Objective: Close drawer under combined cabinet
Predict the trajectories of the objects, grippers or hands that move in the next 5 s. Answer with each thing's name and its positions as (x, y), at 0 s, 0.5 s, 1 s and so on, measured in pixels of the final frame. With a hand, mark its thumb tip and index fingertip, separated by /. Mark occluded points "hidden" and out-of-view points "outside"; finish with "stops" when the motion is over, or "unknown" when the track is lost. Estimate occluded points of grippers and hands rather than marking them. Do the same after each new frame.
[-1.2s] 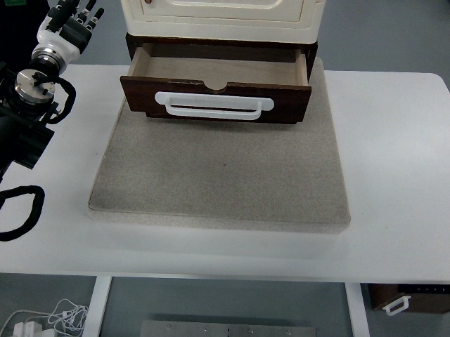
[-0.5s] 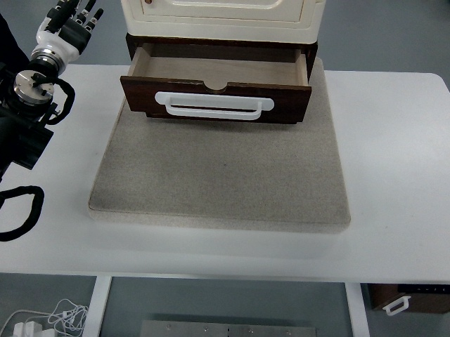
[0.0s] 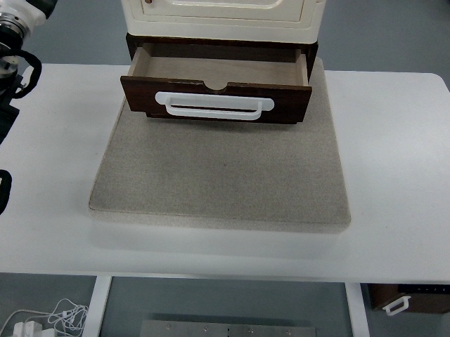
dark wooden drawer with white handle: (217, 86) (217, 86) (217, 86) (217, 86) (217, 86) (217, 86) (217, 86) (217, 85) (217, 84) (218, 79) (219, 73)
black and white robot hand: outside outside outside outside outside outside (221, 209)/(269, 168) (219, 196)/(261, 157) (218, 183)/(255, 147) (222, 173)/(256, 137) (221, 158)/(251, 121)

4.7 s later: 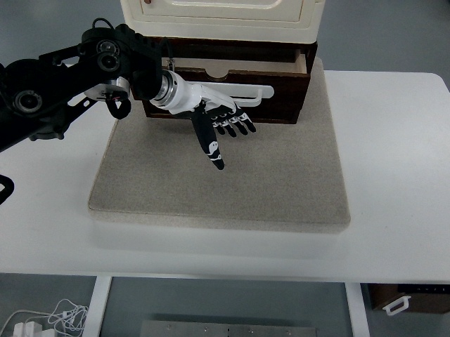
dark wooden drawer with white handle: (218, 77) (219, 70) (220, 65) stops
black and white robot hand: (221, 168)/(255, 131) (221, 149)/(249, 113) (220, 136)/(245, 99) (221, 134)/(246, 95) (261, 124)/(291, 78) outside outside outside outside (62, 0)/(70, 0) (85, 11)/(85, 21)

